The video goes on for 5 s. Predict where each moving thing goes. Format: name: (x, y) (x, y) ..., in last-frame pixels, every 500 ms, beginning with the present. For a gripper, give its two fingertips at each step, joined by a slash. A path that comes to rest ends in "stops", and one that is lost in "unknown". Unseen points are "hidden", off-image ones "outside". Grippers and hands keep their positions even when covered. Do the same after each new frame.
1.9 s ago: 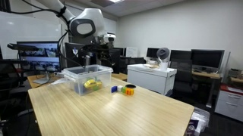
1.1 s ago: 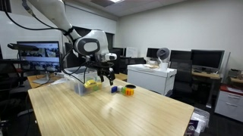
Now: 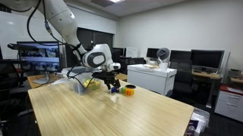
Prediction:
blue block: (114, 89) (114, 89) (115, 90) (117, 87) (112, 72) (106, 61) hidden hidden hidden hidden hidden
gripper: (117, 92)/(110, 89) (118, 92)/(111, 89) (118, 91)/(114, 90) (120, 92)/(118, 91) (121, 72)/(118, 72) (101, 62)/(99, 62) (94, 65)/(89, 63) (106, 63)/(97, 60) (122, 69)/(113, 67) (122, 80)/(112, 79) (122, 83)/(112, 85)

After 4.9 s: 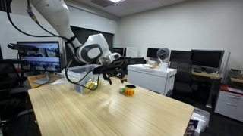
white block: (122, 89) (122, 89) (122, 89) (122, 89) (122, 89) (122, 89) (121, 89) (118, 90) (114, 90) (112, 91) (112, 91)
gripper: (122, 83)/(112, 84) (123, 83)/(112, 85) (122, 82)/(112, 85) (122, 83)/(113, 84) (125, 83)/(116, 84) (125, 85)/(116, 86) (124, 87)/(115, 87) (123, 88)/(114, 88) (116, 89)/(107, 88) (115, 86)/(105, 85) (115, 88)/(105, 88)

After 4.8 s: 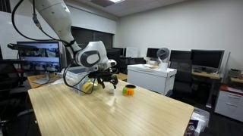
white block: (112, 91) (112, 91) (112, 91) (112, 91) (114, 89) (110, 73) (103, 74) (95, 80) stops
gripper: (115, 88)/(104, 88) (115, 88)/(105, 88) (117, 90)/(107, 90) (116, 91)/(110, 91) (119, 92)/(115, 91) (118, 75)/(114, 74) (97, 63)/(94, 63) (97, 64)/(90, 62) (114, 74)/(105, 72) (121, 96)/(114, 91) (114, 87)/(113, 83)

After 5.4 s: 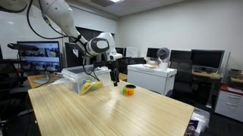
orange and green block stack: (128, 91) (128, 91) (129, 91) (129, 91) (129, 91) (129, 90) (131, 89) (132, 89) (133, 88) (131, 78) (123, 62)
gripper: (116, 86)/(118, 82) (121, 94)/(124, 90) (123, 96)/(127, 93) (122, 96)/(124, 92) (125, 91)/(127, 88) (125, 90)/(127, 86) (128, 93)/(130, 89) (130, 94)/(132, 90) (132, 93)/(133, 91) (133, 83)/(134, 81) (125, 64)/(124, 61)

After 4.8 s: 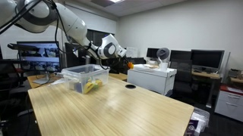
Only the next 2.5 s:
orange and green block stack: (128, 65) (115, 57) (104, 59) (96, 72) (92, 80) (92, 81)
gripper: (130, 70)/(130, 67) (116, 56)/(115, 54) (105, 64)/(103, 61) (98, 71)/(95, 68) (98, 71)/(92, 68) (101, 69)/(95, 64)

